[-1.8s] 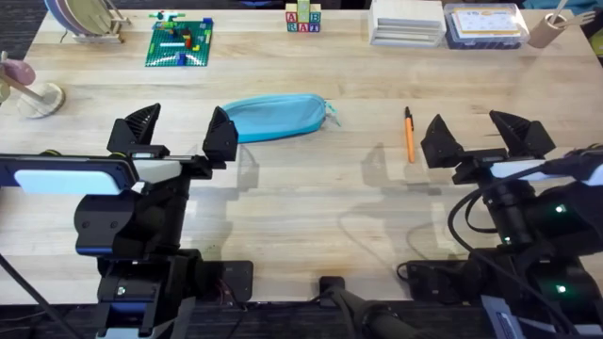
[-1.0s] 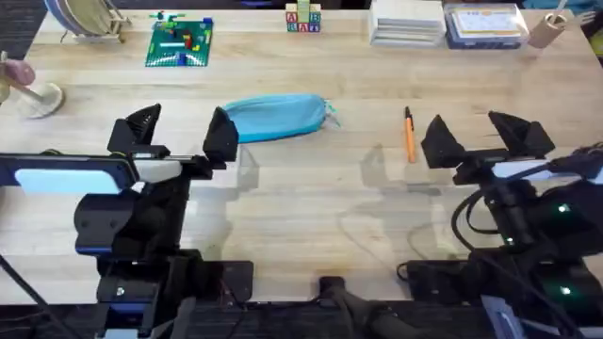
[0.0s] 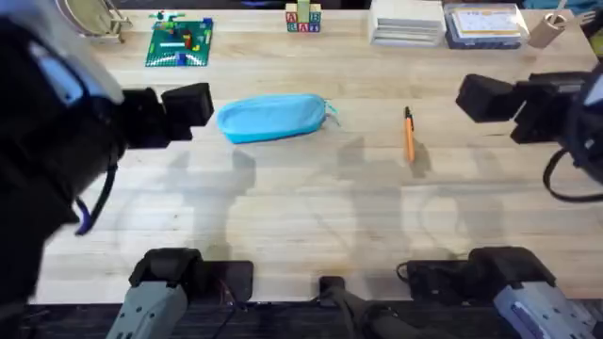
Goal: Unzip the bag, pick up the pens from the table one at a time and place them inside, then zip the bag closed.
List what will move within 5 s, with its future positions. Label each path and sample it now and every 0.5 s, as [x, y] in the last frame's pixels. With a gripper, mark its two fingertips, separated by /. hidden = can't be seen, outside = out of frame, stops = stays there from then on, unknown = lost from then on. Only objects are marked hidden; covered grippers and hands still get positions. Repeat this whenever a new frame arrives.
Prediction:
robot's left gripper: [124, 92]/[189, 89] [142, 87]/[201, 85] [146, 87]/[204, 85] [152, 80]/[209, 84] [177, 69]/[219, 90] [188, 72]/[221, 94] [205, 83]/[227, 112] [220, 87]/[235, 123] [223, 89]/[237, 125] [224, 94]/[237, 128] [224, 94]/[237, 127]
robot's right gripper: [473, 74]/[535, 73] [457, 65]/[514, 64] [451, 67]/[507, 65] [451, 67]/[507, 65] [451, 67]/[507, 65] [451, 67]/[507, 65] [451, 67]/[507, 65] [451, 67]/[507, 65] [451, 67]/[507, 65] [450, 72]/[505, 70] [450, 73]/[505, 71]

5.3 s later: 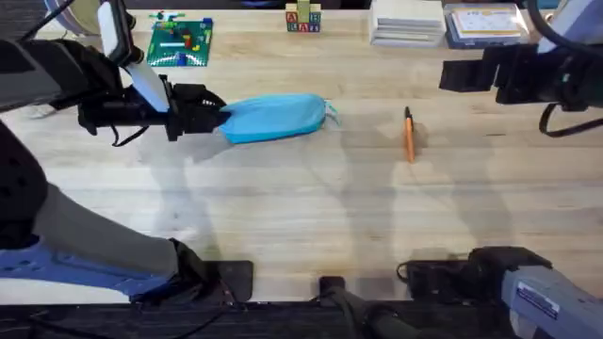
robot's right gripper: [450, 73]/[505, 71] [450, 73]/[505, 71] [406, 95]/[444, 81] [378, 111]/[400, 87] [363, 112]/[377, 87] [343, 123]/[352, 93] [324, 127]/[330, 96] [322, 127]/[327, 99] [320, 127]/[324, 101] [320, 125]/[324, 103] [322, 110]/[322, 110]

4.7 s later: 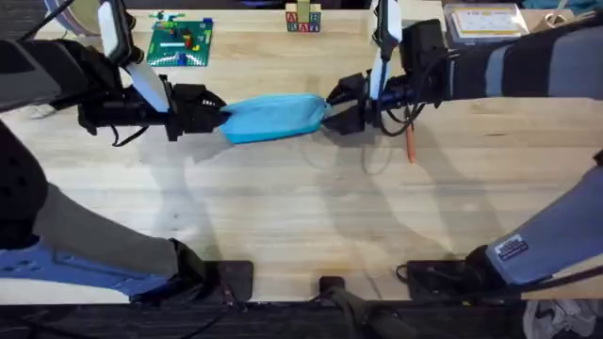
robot's right gripper: [321, 121]/[323, 106] [321, 110]/[321, 110] [323, 104]/[323, 104] [326, 92]/[326, 92] [324, 92]/[324, 92] [315, 89]/[316, 89] [315, 79]/[315, 79] [308, 83]/[309, 83] [299, 90]/[299, 90] [292, 96]/[292, 96] [276, 99]/[276, 99]

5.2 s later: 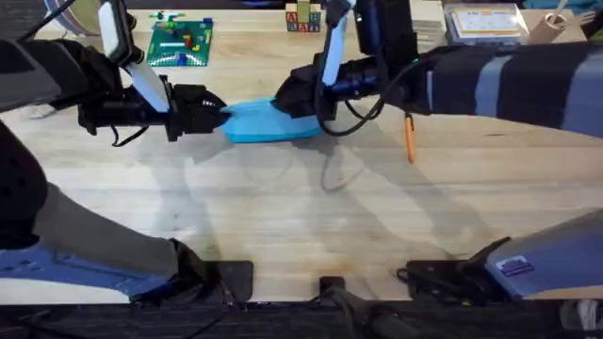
robot's left gripper: [230, 110]/[230, 110] [230, 110]/[230, 110] [230, 110]/[230, 110] [230, 110]/[230, 110] [230, 110]/[230, 110] [230, 110]/[230, 110] [230, 110]/[230, 110] [231, 110]/[231, 110] [224, 93]/[237, 128] [213, 90]/[227, 127] [180, 72]/[209, 114]
robot's right gripper: [271, 100]/[271, 100] [253, 106]/[253, 106] [240, 104]/[240, 104] [235, 103]/[235, 102] [230, 109]/[230, 109] [220, 108]/[220, 108] [211, 124]/[220, 91] [206, 125]/[218, 84] [254, 81]/[277, 44] [304, 57]/[331, 17] [325, 54]/[325, 54]

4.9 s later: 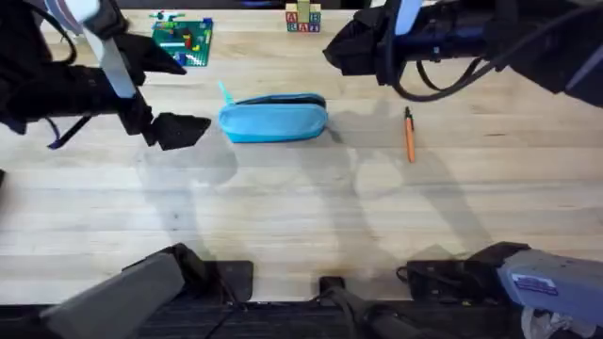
robot's left gripper: [187, 73]/[212, 117] [164, 79]/[208, 110] [172, 116]/[220, 139] [172, 122]/[220, 142] [172, 122]/[220, 142] [172, 121]/[220, 142] [171, 119]/[219, 140] stops
robot's right gripper: [323, 49]/[323, 49] [328, 71]/[328, 71] [322, 89]/[322, 89] [317, 96]/[317, 96] [309, 113]/[309, 113] [307, 134]/[305, 92] [312, 108]/[322, 62] [363, 88]/[404, 53] [406, 120]/[458, 108] [420, 124]/[474, 118] [401, 134]/[448, 129]

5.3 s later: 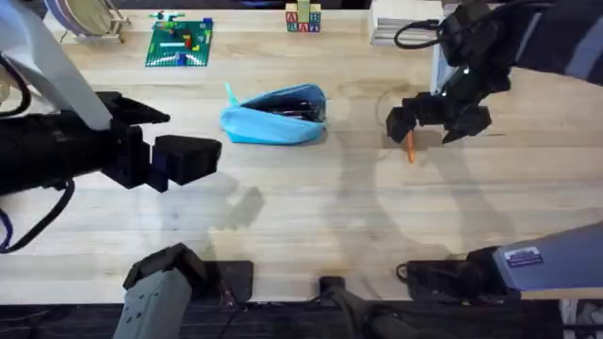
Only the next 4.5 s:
orange pen with black tip: [410, 135] [410, 135] [410, 135] [411, 134] [413, 132] [432, 71] [382, 69] [331, 74] [299, 77] [286, 87]
robot's right gripper: [401, 137]/[444, 137] [396, 134]/[437, 134] [394, 134]/[435, 134] [412, 133]/[414, 133] [416, 133]/[416, 133] [437, 62]/[437, 62] [388, 64]/[389, 64] [332, 81]/[332, 81] [296, 78]/[296, 78] [291, 93]/[291, 92]

